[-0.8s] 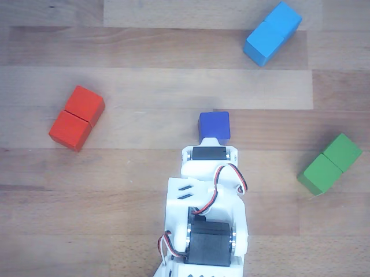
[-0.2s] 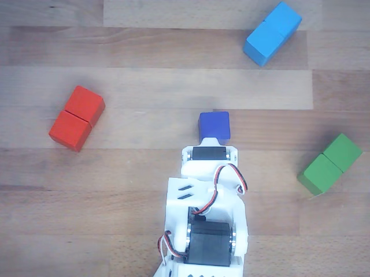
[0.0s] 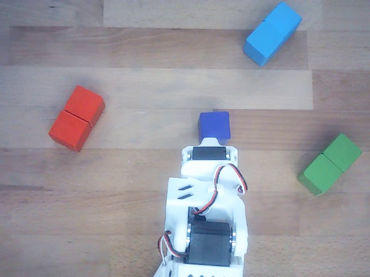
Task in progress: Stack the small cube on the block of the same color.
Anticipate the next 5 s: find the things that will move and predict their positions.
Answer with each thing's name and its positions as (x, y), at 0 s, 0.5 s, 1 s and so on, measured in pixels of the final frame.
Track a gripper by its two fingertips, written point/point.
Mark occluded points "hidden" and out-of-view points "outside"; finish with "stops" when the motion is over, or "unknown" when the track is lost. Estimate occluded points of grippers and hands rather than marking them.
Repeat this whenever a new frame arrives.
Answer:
white robot gripper: (202, 173)/(201, 180) (202, 173)/(201, 180) (206, 151)/(205, 159) (214, 90)/(214, 98) (219, 53)/(218, 62) (216, 83)/(215, 92) (215, 92)/(214, 100) (204, 93)/(204, 101) (202, 93)/(202, 102) (195, 94)/(195, 102) (187, 95)/(187, 103)

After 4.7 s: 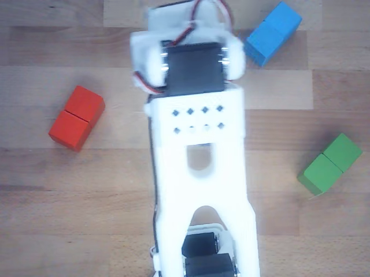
white robot gripper: (181, 96)/(182, 104) (191, 94)/(191, 103) (201, 93)/(200, 101) (213, 96)/(212, 104) (212, 115)/(212, 123) (204, 163)/(203, 170) (203, 168)/(203, 175) (203, 173)/(202, 180) stops

